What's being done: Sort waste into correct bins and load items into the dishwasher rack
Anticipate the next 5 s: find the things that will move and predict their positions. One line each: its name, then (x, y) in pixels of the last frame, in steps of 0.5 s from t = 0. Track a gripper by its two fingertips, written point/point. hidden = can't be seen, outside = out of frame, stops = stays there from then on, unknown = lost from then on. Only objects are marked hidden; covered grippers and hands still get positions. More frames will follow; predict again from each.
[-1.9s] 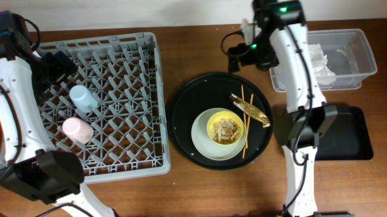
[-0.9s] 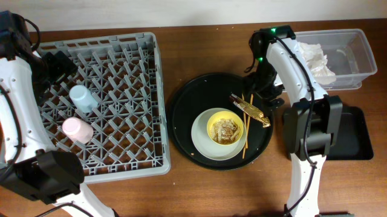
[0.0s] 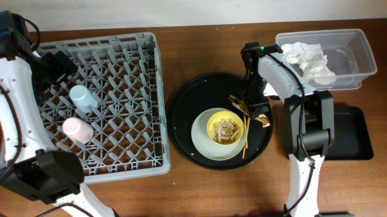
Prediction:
gold foil wrapper: (249, 111) (249, 111) (248, 115) (248, 115) (248, 115) (248, 115) (248, 115) (248, 116) (255, 87) (304, 48) (311, 52)
robot's right gripper: (245, 100)/(253, 118) (247, 101)/(254, 118) (253, 107)/(253, 107) (257, 105)/(274, 122) (260, 102)/(291, 108) (254, 108)/(272, 129) (256, 113)/(260, 134) (258, 117)/(259, 127) (267, 101)/(267, 101) (330, 37)/(330, 38) (328, 31)/(344, 55)

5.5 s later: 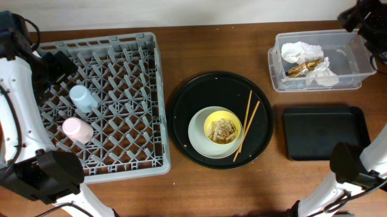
robot's left gripper: (49, 98)/(74, 74) (49, 98)/(74, 74) (49, 97)/(74, 73) (98, 92)/(120, 70) (203, 106)/(225, 112) (227, 132)/(240, 140) (138, 85)/(168, 82) (72, 92)/(100, 78) (64, 95)/(92, 79) stops
robot's right gripper: (337, 17)/(363, 41) (287, 64)/(319, 77) (341, 89)/(370, 114) (350, 91)/(377, 118) (350, 91)/(377, 118) (350, 91)/(377, 118) (350, 91)/(377, 118) (339, 77)/(362, 103) (211, 117)/(240, 113) (197, 142)/(215, 135) (208, 138)/(208, 138)

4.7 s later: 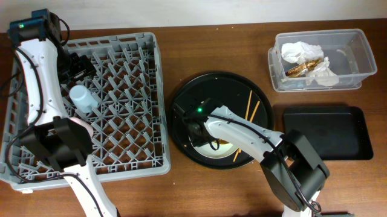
yellow bowl: (223, 128) (227, 123) (262, 116) (309, 116) (315, 124) (325, 122) (331, 122) (333, 120) (333, 120) (333, 119) (314, 118)
food scraps: (222, 131) (227, 126) (261, 118) (312, 118) (321, 128) (330, 132) (333, 140) (328, 143) stops
robot's right gripper: (204, 139)/(211, 136) (212, 141)/(212, 141) (250, 105)/(250, 105) (301, 103)/(301, 103) (313, 116)/(313, 116) (333, 110)/(333, 110) (339, 110)/(339, 110) (345, 110)/(345, 110) (347, 108)/(347, 108) (348, 107)/(348, 108) (345, 109)/(345, 109)

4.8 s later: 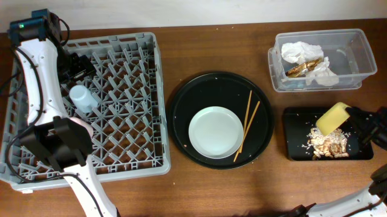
yellow bowl: (333, 119) (286, 117) (239, 115) (212, 129) stops
robot's left gripper: (64, 95)/(92, 79) (64, 95)/(92, 79) (64, 95)/(92, 79) (64, 95)/(92, 79) (64, 95)/(92, 79) (64, 95)/(92, 79) (64, 95)/(92, 79) (65, 95)/(93, 79) (158, 83)/(181, 73) (228, 121)/(247, 133) (230, 128)/(240, 134)
robot's right gripper: (346, 109)/(346, 109) (321, 97)/(321, 97) (221, 116)/(222, 116) (193, 132)/(208, 130) (231, 89)/(265, 93) (334, 66)/(368, 84) (343, 68)/(376, 88) stops

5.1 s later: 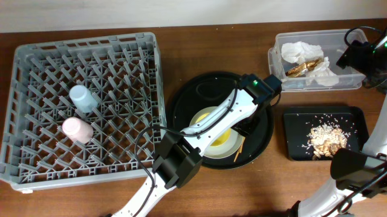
yellow bowl: (212, 129) (212, 129) (214, 124) (217, 110) (166, 47) (135, 28) (123, 41) (116, 50) (122, 48) (128, 51) (122, 54)
robot's left gripper: (231, 128)/(240, 134) (224, 134)/(235, 139) (230, 144)/(234, 146) (235, 121)/(235, 121) (175, 37)/(175, 37) (132, 21)/(132, 21) (124, 35)/(124, 35) (116, 43)/(116, 43) (122, 36)/(122, 36) (128, 45)/(128, 45) (123, 59)/(124, 57)

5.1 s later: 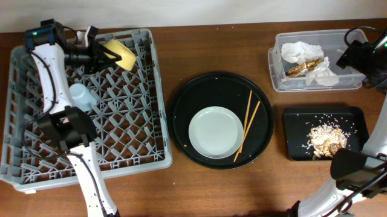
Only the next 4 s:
yellow bowl: (120, 55) (120, 63) (120, 63) (120, 64) (120, 64) (120, 64) (117, 70) stops
robot's left gripper: (119, 60)/(121, 58) (93, 66)/(96, 63) (138, 51)/(138, 51) (112, 55)/(112, 55) (111, 51)/(111, 51) (126, 55)/(126, 55) (100, 67)/(100, 67) (147, 70)/(172, 64) (155, 85)/(168, 83)

